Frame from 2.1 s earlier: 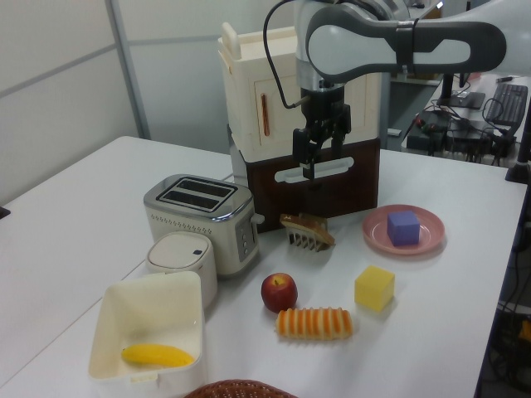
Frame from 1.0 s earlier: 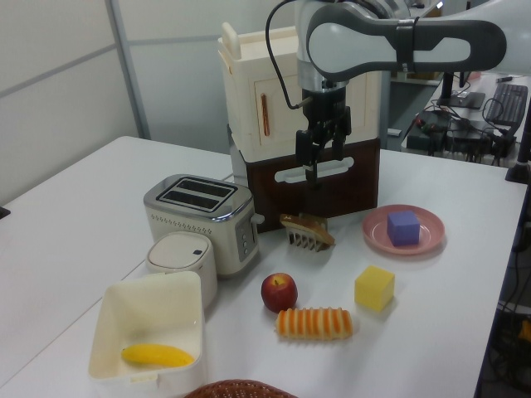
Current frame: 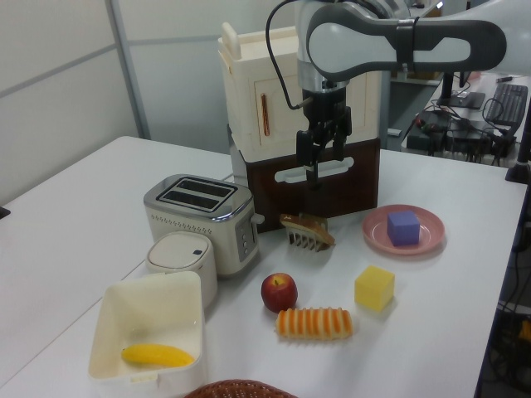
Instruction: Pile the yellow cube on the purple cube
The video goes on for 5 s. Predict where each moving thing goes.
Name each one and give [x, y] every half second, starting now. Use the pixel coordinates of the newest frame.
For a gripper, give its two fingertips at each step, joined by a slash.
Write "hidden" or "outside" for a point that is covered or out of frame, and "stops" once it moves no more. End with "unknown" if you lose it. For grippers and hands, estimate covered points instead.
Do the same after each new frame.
gripper: [337, 161]/[313, 180] [338, 161]/[314, 181] [340, 166]/[316, 185] [346, 174]/[322, 194] [373, 185]/[349, 204] [394, 198]/[370, 217] [390, 204]/[366, 223] [397, 203]/[374, 223] [386, 217]/[364, 238] [391, 229]/[369, 250] [392, 236]/[371, 258]

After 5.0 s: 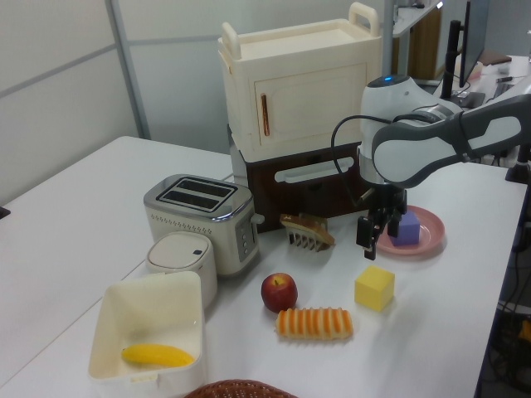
gripper: [393, 236]/[371, 258] [393, 235]/[371, 256] [395, 224]/[373, 244] [397, 223]/[375, 241] [396, 235]/[374, 253] [399, 232]/[377, 252] [397, 202]/[374, 219] [391, 206]/[368, 225] [392, 202]/[369, 220] [392, 219]/[367, 236] [391, 232]/[367, 252]

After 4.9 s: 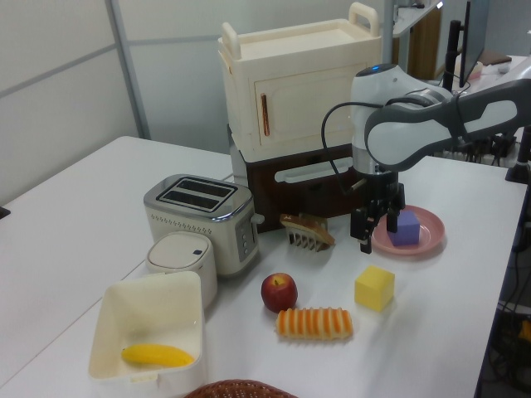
gripper: [391, 232]/[367, 251] [391, 231]/[367, 250] [390, 228]/[366, 247] [387, 224]/[363, 245] [388, 223]/[363, 244] [385, 223]/[360, 244] [384, 220]/[360, 241] [383, 220]/[359, 241] [383, 219]/[359, 239] [387, 228]/[363, 249] [392, 253]/[369, 274]

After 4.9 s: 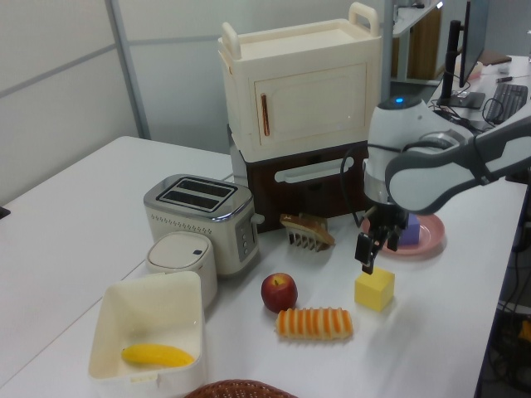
yellow cube: [374, 289] [374, 289] [375, 289] [375, 289] [376, 288] [376, 288] [377, 287] [377, 285] [380, 275] [387, 252] [397, 214]
gripper: [391, 250]/[368, 271] [391, 264]/[368, 286] [387, 274]/[365, 296] [383, 270]/[361, 291] [386, 260]/[363, 282] [386, 263]/[363, 284] [385, 266]/[365, 286] [381, 270]/[368, 284] [383, 265]/[369, 277] [392, 237]/[377, 248] [403, 204]/[386, 212]

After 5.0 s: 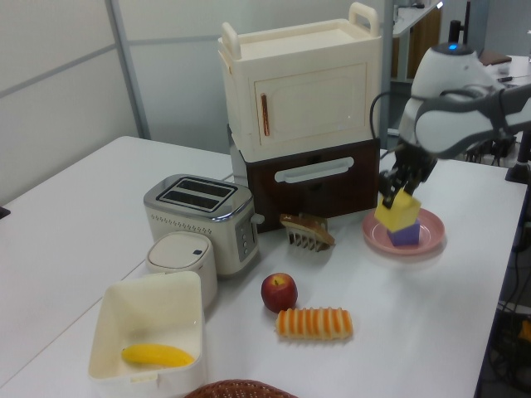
yellow cube: [397, 211] [402, 203] [405, 196] [411, 194] [408, 194] [406, 199] [406, 203] [406, 205] stops
gripper: [405, 200]/[387, 207] [410, 190]/[392, 197] [414, 185]/[395, 191] [419, 183]/[400, 189] [416, 182]/[397, 187] [414, 188]/[395, 194] [414, 192]/[395, 197] [414, 195]/[396, 201] [421, 190]/[390, 200] [405, 174]/[373, 183] [367, 164]/[336, 177]

